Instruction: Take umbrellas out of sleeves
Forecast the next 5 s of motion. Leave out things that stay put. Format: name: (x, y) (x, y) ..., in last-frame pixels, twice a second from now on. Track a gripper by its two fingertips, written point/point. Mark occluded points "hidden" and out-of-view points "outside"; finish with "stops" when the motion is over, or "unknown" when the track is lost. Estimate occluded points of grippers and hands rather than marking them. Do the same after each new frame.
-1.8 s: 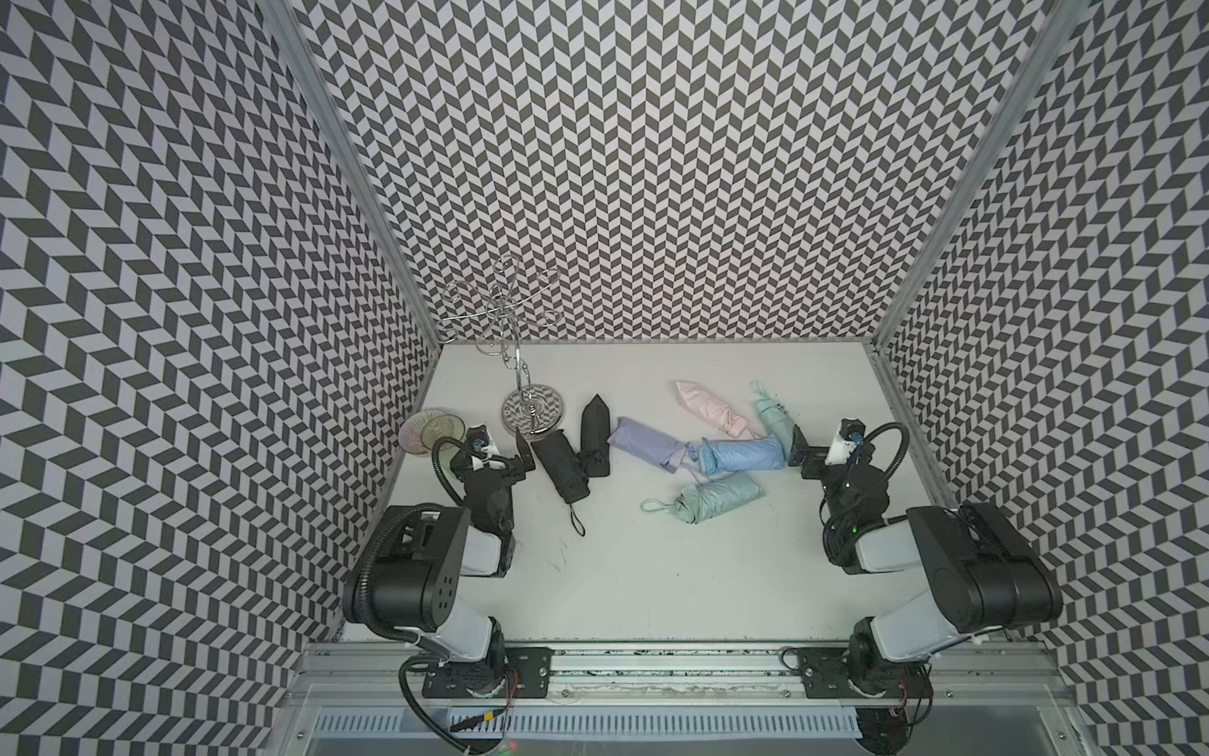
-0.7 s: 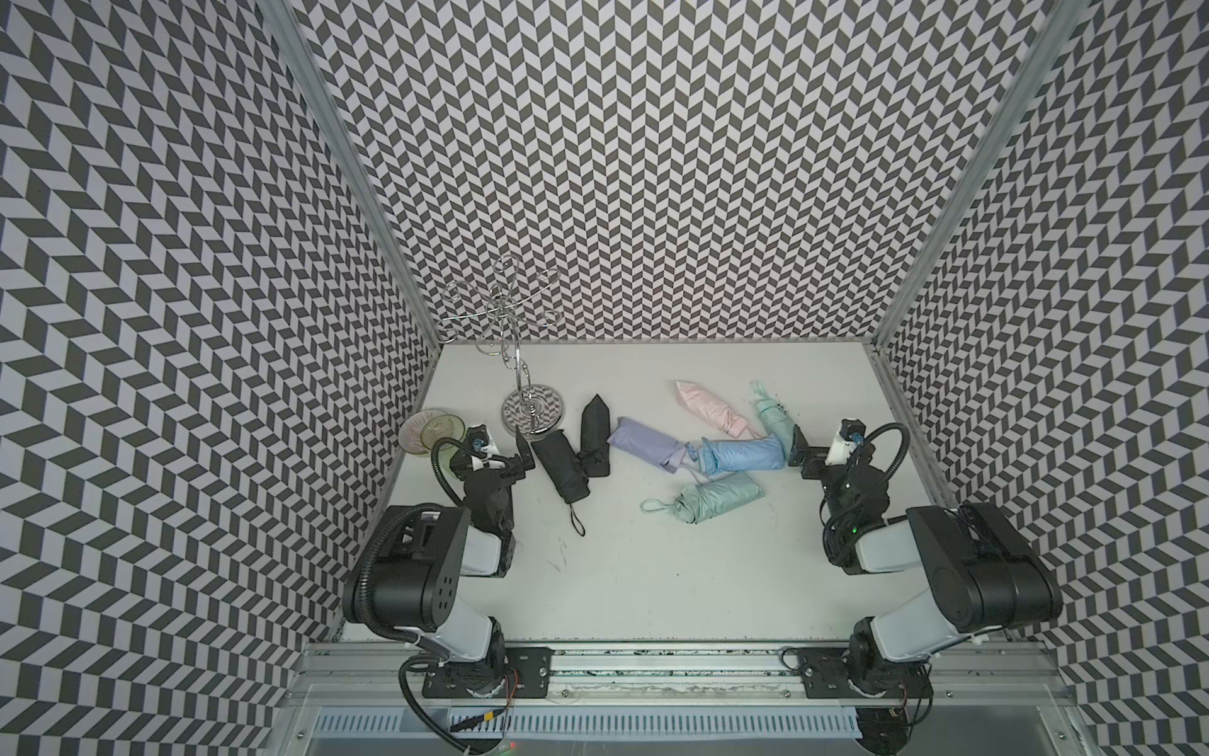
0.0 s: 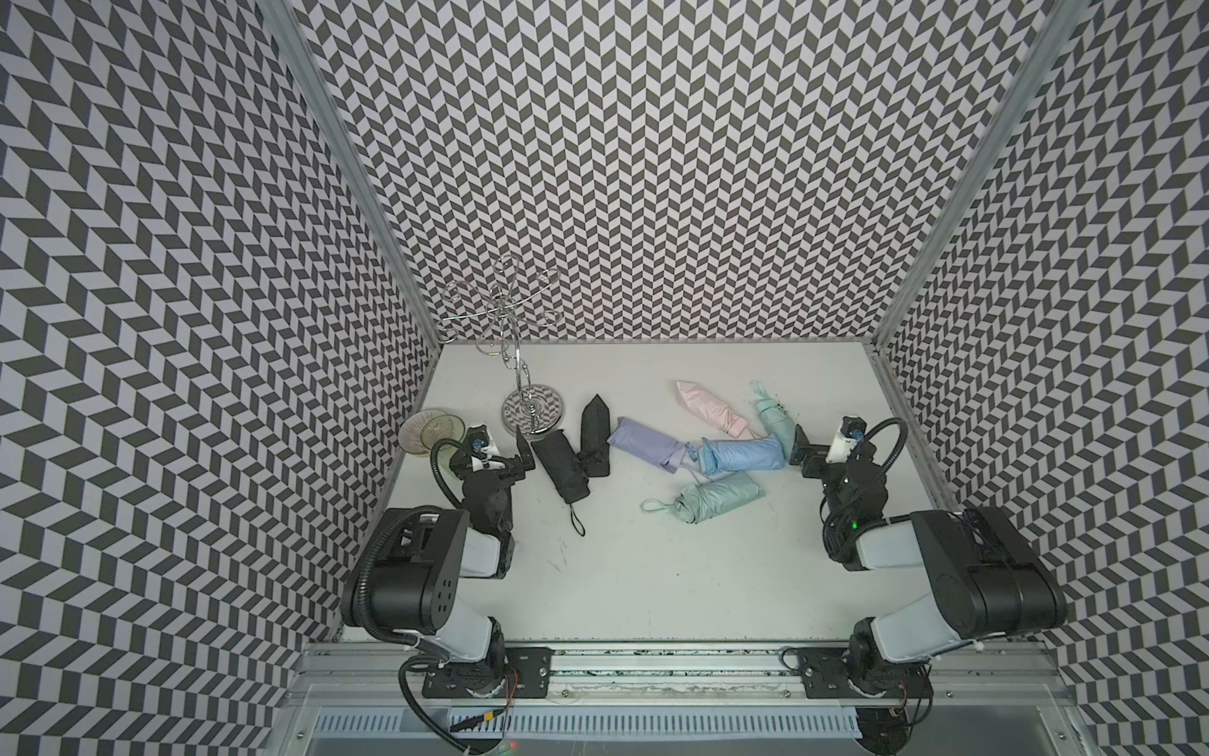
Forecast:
mint green folding umbrella: (714, 499) (714, 499) (714, 499) (714, 499) (714, 499) (714, 499) (714, 499) (714, 499) (714, 499) (706, 489) (674, 450)
mint green umbrella sleeve: (720, 497) (720, 497) (720, 497) (720, 497) (720, 497) (720, 497) (720, 497) (720, 497) (720, 497) (711, 487) (676, 447)
robot's left gripper: (469, 439)/(516, 429) (471, 406)/(521, 396) (488, 421)/(539, 413) (540, 403)/(593, 407) (629, 439)/(670, 467) (706, 462)/(730, 494) (734, 473)/(753, 502) (721, 480)/(740, 508) (722, 483)/(736, 505) (720, 483)/(729, 497) (687, 432)/(701, 441)
robot's right gripper: (799, 426)/(848, 430) (817, 378)/(867, 391) (801, 383)/(849, 394) (740, 394)/(784, 396) (725, 457)/(767, 464) (779, 463)/(818, 486) (798, 457)/(839, 482) (792, 460)/(829, 485) (788, 460)/(825, 485) (787, 461)/(823, 486) (754, 440)/(790, 457)

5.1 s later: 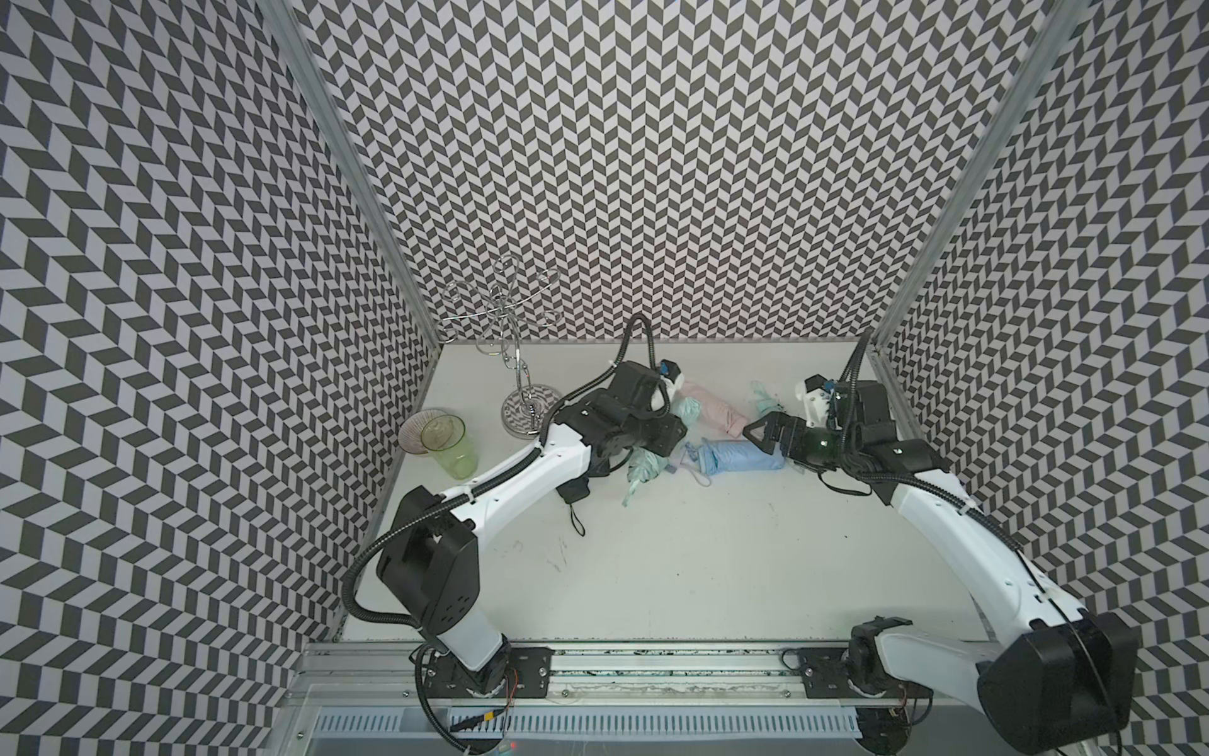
mint green folding umbrella: (663, 438) (612, 433) (616, 437) (619, 439) (622, 442) (649, 439) (676, 435) (671, 442) stops
mint green umbrella sleeve: (665, 435) (612, 429) (614, 433) (617, 436) (620, 438) (647, 435) (675, 432) (665, 438) stops
robot's left gripper: (671, 426)/(685, 432) (615, 424)/(627, 417) (623, 435)/(633, 425) (625, 443)/(635, 431) (624, 442)/(633, 430) (629, 444)/(641, 427) (629, 447)/(654, 420) (609, 429)/(633, 422) (625, 434)/(640, 433) (639, 441)/(644, 440) (640, 445)/(641, 444)
robot's right gripper: (744, 431)/(778, 447) (665, 450)/(692, 446) (602, 478)/(637, 454) (600, 477)/(640, 451) (620, 471)/(638, 460) (629, 471)/(647, 459) (671, 458)/(687, 455) (684, 454)/(688, 455) (689, 457)/(688, 458) stops

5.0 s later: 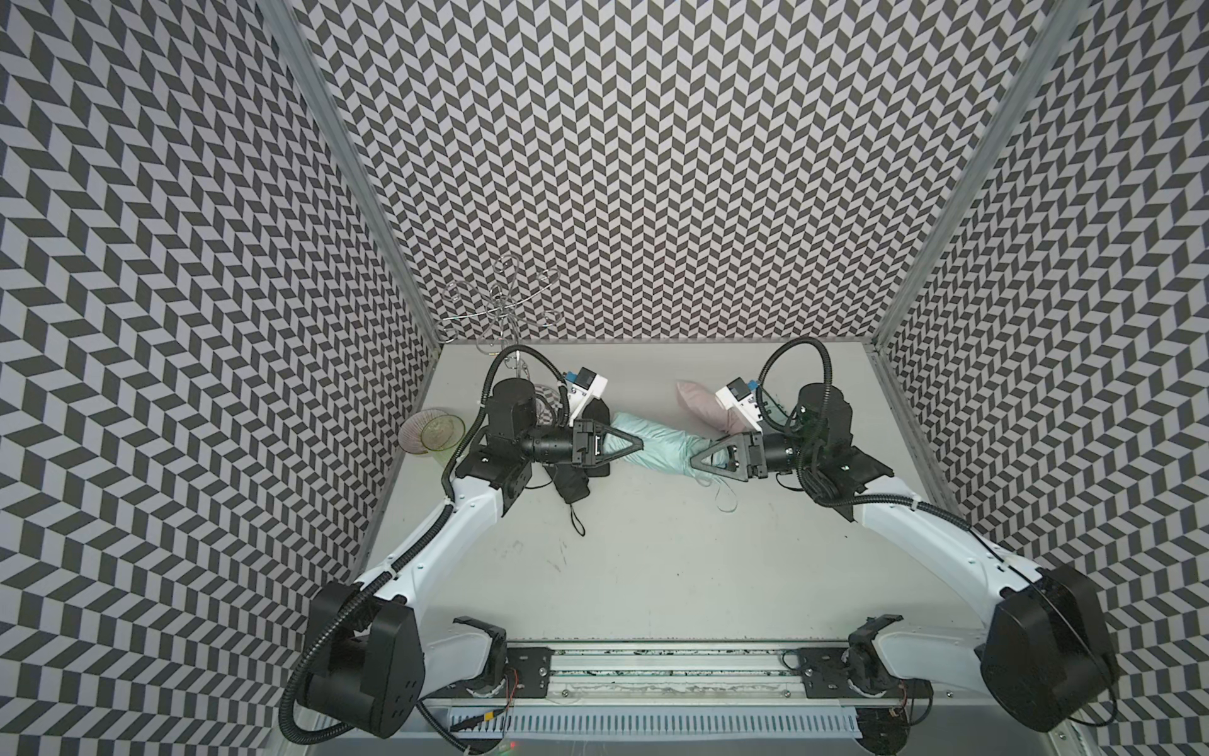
robot's right gripper: (692, 460)/(689, 460) (729, 447)/(729, 449) (721, 456)/(721, 458) (710, 459)/(710, 461) (705, 455)/(706, 456) (699, 454)/(699, 456) (698, 452)/(698, 453) (708, 449)/(708, 451) (718, 451)/(717, 453) stops

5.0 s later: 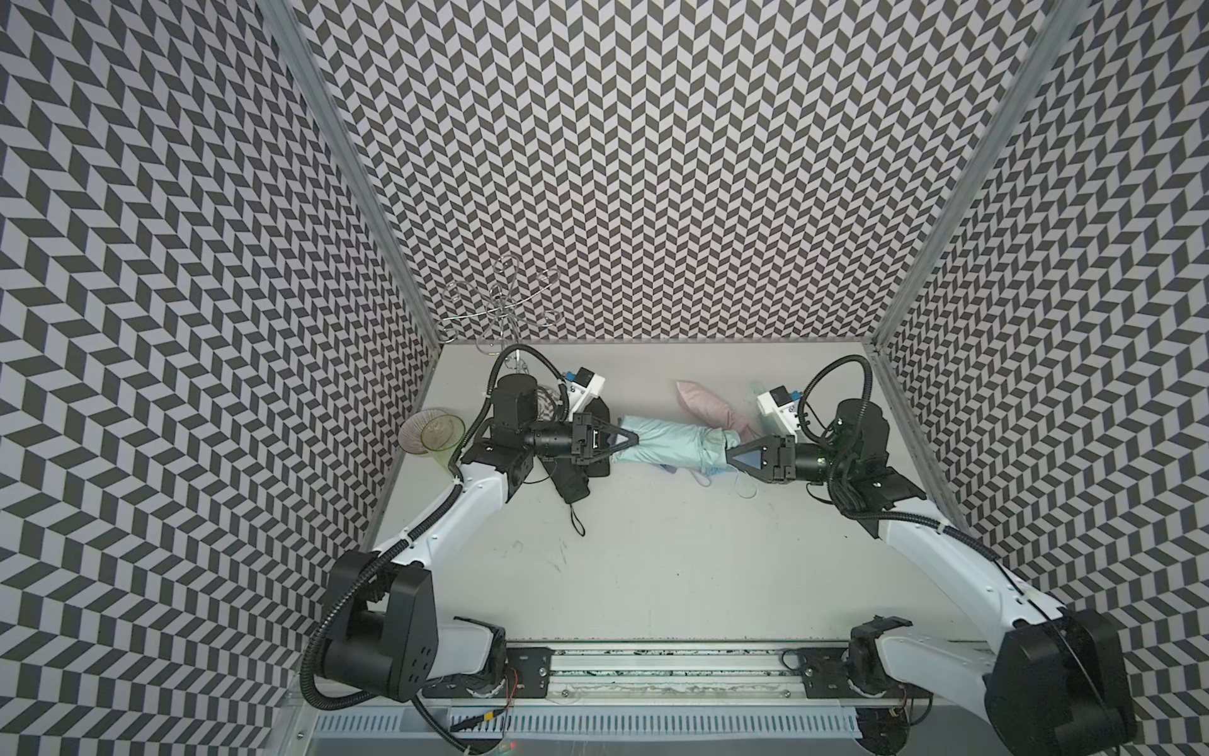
mint green folding umbrella: (686, 444) (689, 442) (691, 440) (693, 440) (690, 442) (700, 443) (719, 431) (737, 401) (732, 402) (723, 426) (716, 473)
mint green umbrella sleeve: (673, 442) (677, 440) (682, 438) (684, 438) (679, 440) (672, 439) (660, 429) (650, 422) (652, 466) (711, 502) (694, 525)
robot's left gripper: (635, 440)/(635, 439) (625, 435)/(627, 432) (627, 442)/(632, 433) (638, 444)/(638, 444) (629, 438)/(629, 438) (616, 436)/(617, 436) (606, 434)/(606, 433) (607, 436)/(607, 435) (631, 456)/(632, 456) (675, 501)/(675, 500) (651, 539)/(651, 539)
robot's right gripper: (724, 454)/(724, 456) (732, 448)/(732, 451) (732, 448)/(733, 451) (733, 447)/(733, 450) (732, 450)/(732, 453) (738, 451)/(740, 455) (756, 438)/(760, 442) (774, 409)/(779, 412) (766, 413)/(770, 416) (757, 435)/(759, 438) (747, 478)/(750, 482)

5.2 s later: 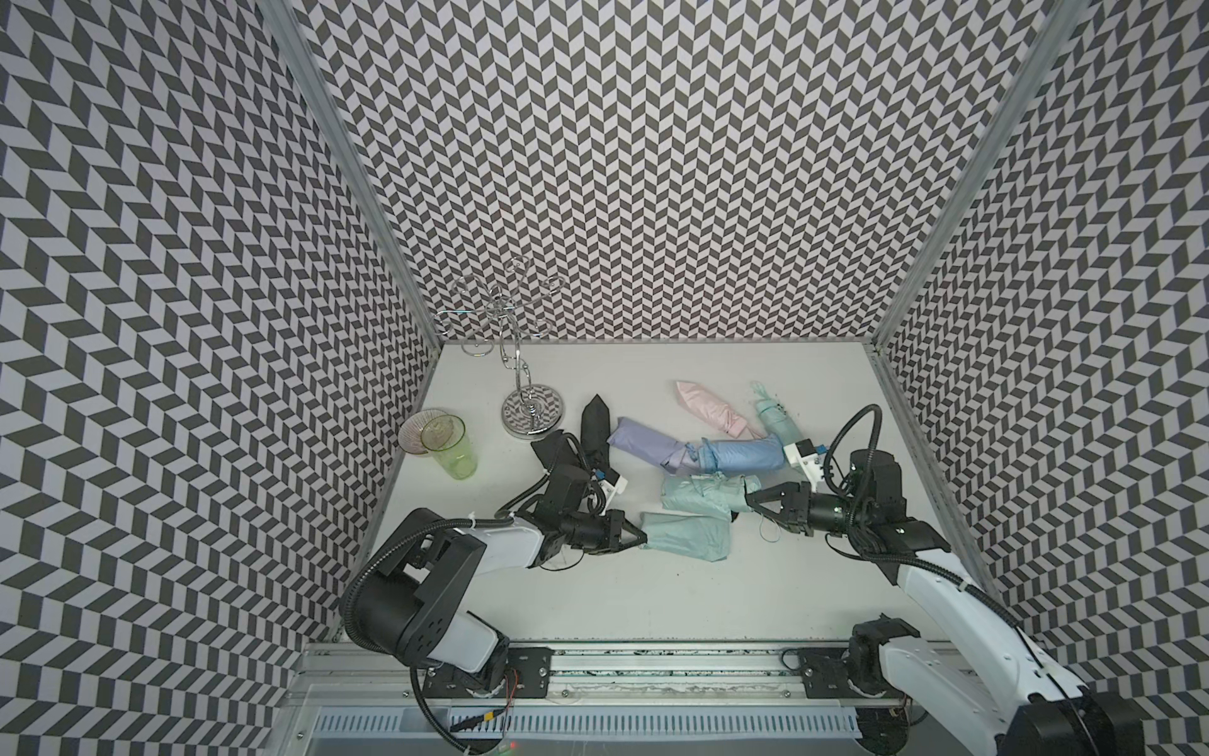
mint green folding umbrella: (712, 495) (709, 525) (707, 535) (708, 527) stops
robot's left gripper: (646, 540)/(646, 540) (645, 544)/(645, 544) (639, 543)/(651, 541) (622, 519)/(644, 514) (621, 509)/(644, 506) (623, 491)/(647, 491) (625, 491)/(650, 492) (616, 497)/(639, 496) stops
robot's right gripper: (745, 500)/(748, 504) (741, 532)/(744, 536) (740, 541)/(744, 545) (740, 535)/(745, 539) (745, 525)/(767, 539) (753, 460)/(787, 479) (724, 450)/(755, 422) (728, 464)/(740, 423) (721, 473)/(729, 432) (714, 460)/(719, 441) (715, 438)/(726, 427)

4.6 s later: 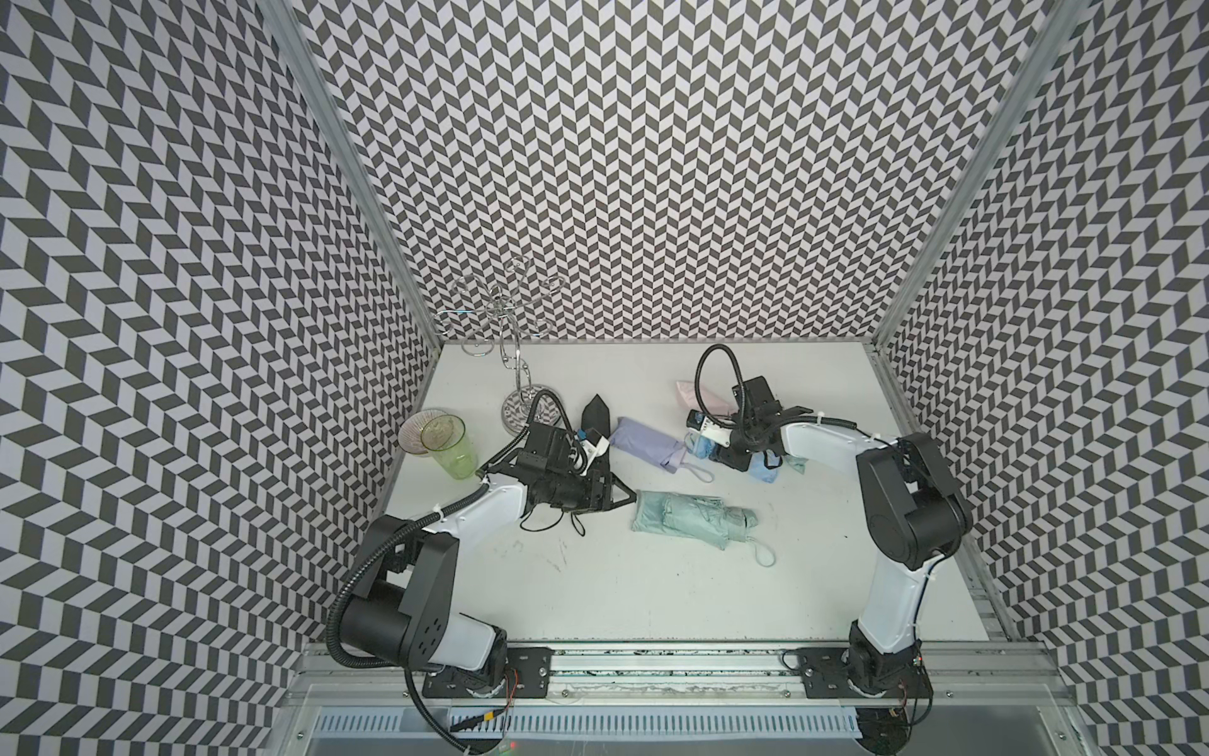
light blue umbrella in sleeve: (733, 454) (738, 449) (742, 444) (746, 442) (744, 447) (742, 455) (733, 463) (708, 468) (691, 477) stops
robot's left gripper: (614, 502)/(635, 498) (616, 498)/(637, 496) (649, 471)/(675, 492) (699, 451)/(727, 483) (722, 446)/(751, 476) (734, 449)/(759, 471) (736, 459)/(750, 471) (709, 468)/(715, 473) (701, 480)/(702, 484) stops
robot's right gripper: (712, 457)/(718, 439) (730, 429)/(741, 422) (746, 400)/(754, 403) (739, 410)/(746, 415) (733, 418)/(740, 422) (731, 428)/(737, 433) (730, 431)/(739, 440) (735, 423)/(752, 430) (725, 457)/(725, 445) (701, 470)/(700, 459) (702, 458)/(702, 455)

